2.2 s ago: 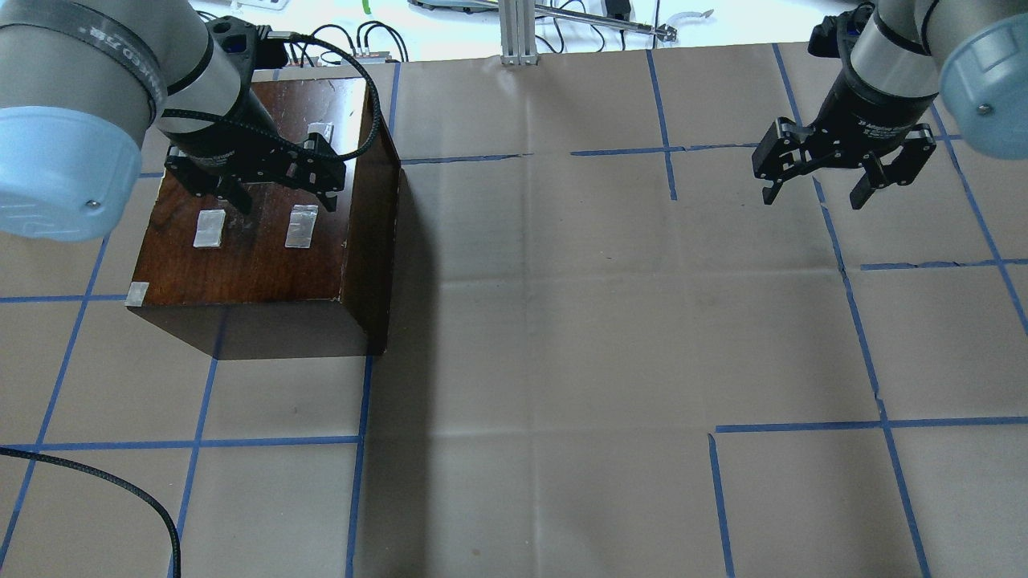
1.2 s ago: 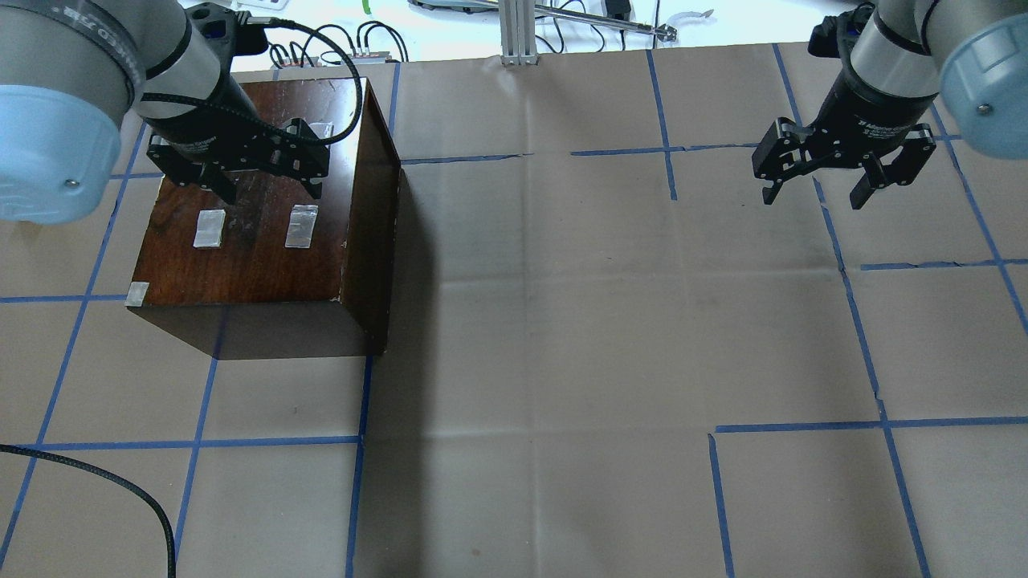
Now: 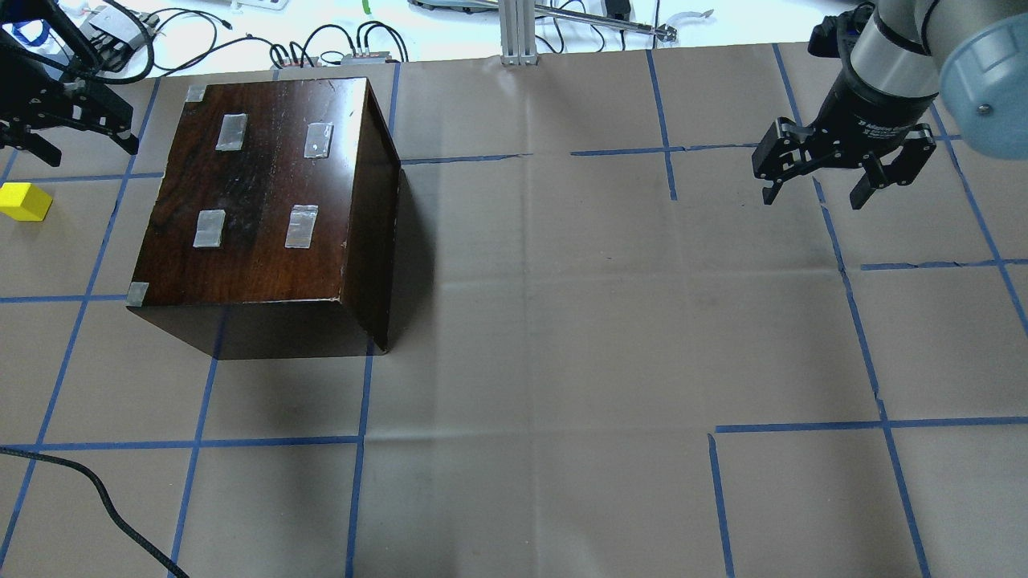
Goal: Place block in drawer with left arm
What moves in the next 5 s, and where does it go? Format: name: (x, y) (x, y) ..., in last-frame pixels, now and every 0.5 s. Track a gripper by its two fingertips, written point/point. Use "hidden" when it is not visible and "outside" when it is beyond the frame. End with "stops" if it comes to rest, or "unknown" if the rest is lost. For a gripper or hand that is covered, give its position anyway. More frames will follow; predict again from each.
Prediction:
wooden drawer: hidden hidden hidden hidden hidden hidden (218, 215) (192, 217) (168, 219) (144, 221) (135, 222)
robot's left gripper: (61, 159)/(134, 149) (50, 167)/(107, 151) (77, 199)/(123, 179) (107, 218)/(151, 200) (129, 234)/(171, 218) (138, 240)/(180, 226) (124, 232)/(167, 219) (93, 238)/(136, 228) (59, 246)/(102, 236) (27, 243)/(73, 236) outside/(42, 239)

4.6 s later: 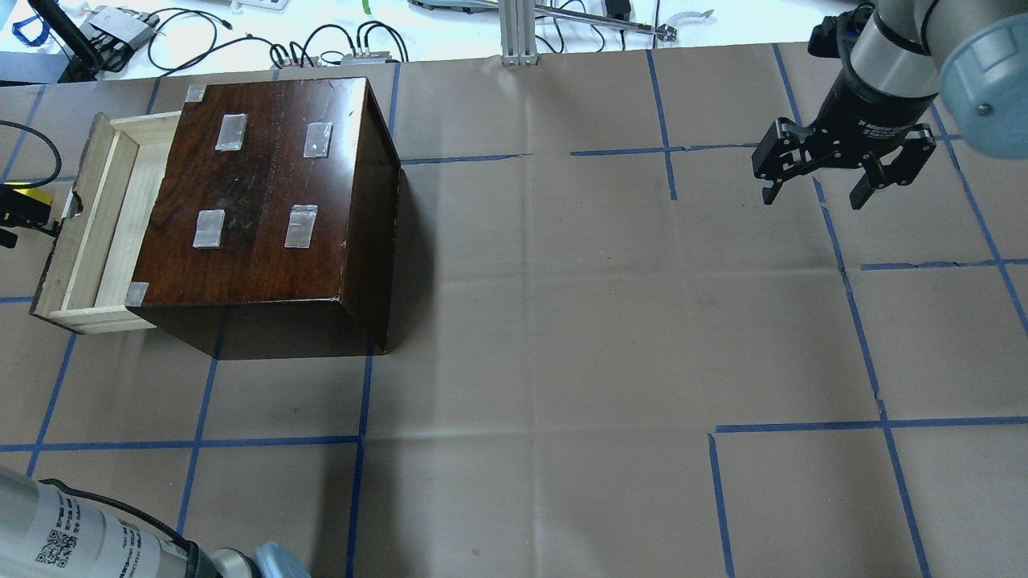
robot's left gripper: (20, 245)/(67, 238) outside/(33, 234) outside outside outside/(5, 177) (3, 208)/(46, 205) (22, 217)/(57, 214) (5, 197)/(31, 196) outside outside (29, 208)/(64, 201)

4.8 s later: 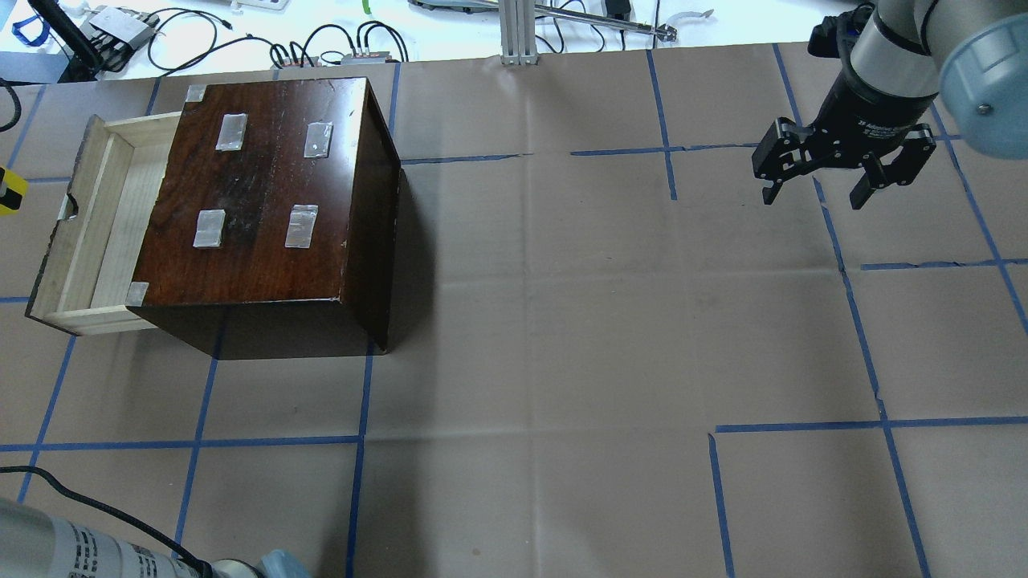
yellow block: (5, 191) (49, 201) (93, 211) (120, 221) (124, 230) (128, 239) stops
robot's left gripper: outside/(19, 204) (67, 214)/(102, 206) (107, 231)/(142, 224) (120, 240)/(154, 232) (93, 228)/(150, 216) (34, 208)/(104, 194) (87, 187)/(165, 167) (186, 192)/(268, 172) (246, 208)/(330, 196) (251, 230)/(334, 227) (250, 232)/(333, 230)

